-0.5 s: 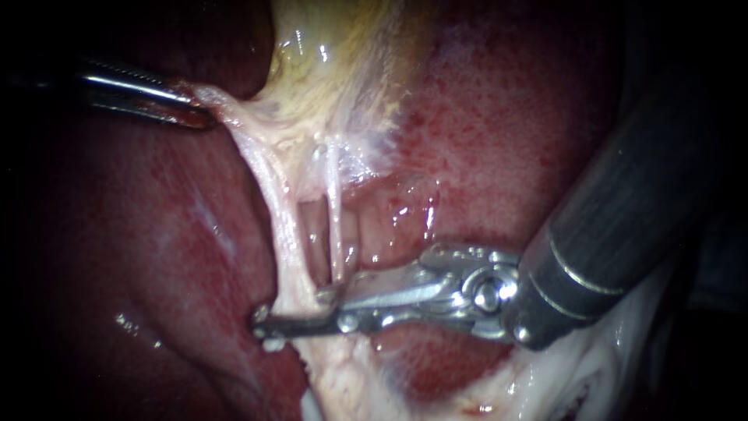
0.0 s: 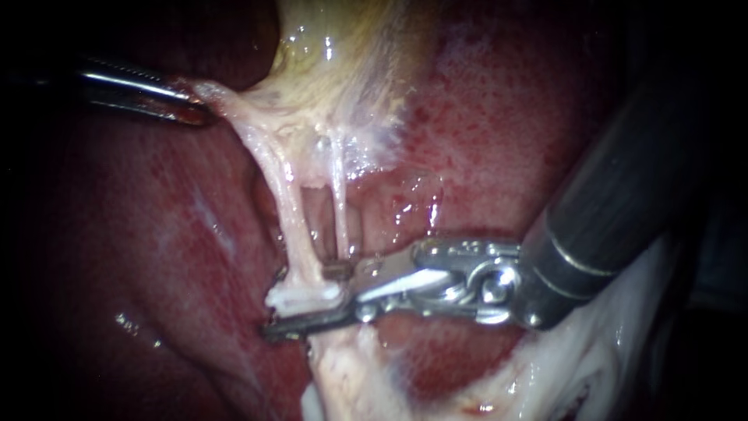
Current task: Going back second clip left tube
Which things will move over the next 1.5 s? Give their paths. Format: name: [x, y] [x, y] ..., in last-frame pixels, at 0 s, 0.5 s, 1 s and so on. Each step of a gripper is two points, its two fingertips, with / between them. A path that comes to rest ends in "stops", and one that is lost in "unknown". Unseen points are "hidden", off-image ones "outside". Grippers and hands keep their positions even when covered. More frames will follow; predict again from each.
white surgical clip: [303, 297] [303, 297] [303, 297] [317, 303]
left gripper: [216, 96]/[209, 117] [216, 96]/[209, 117] [215, 96]/[208, 118] [234, 112]/[226, 133]
right gripper: [278, 275]/[263, 333] [344, 246]/[335, 316] [430, 220]/[428, 297] [460, 196]/[460, 275]

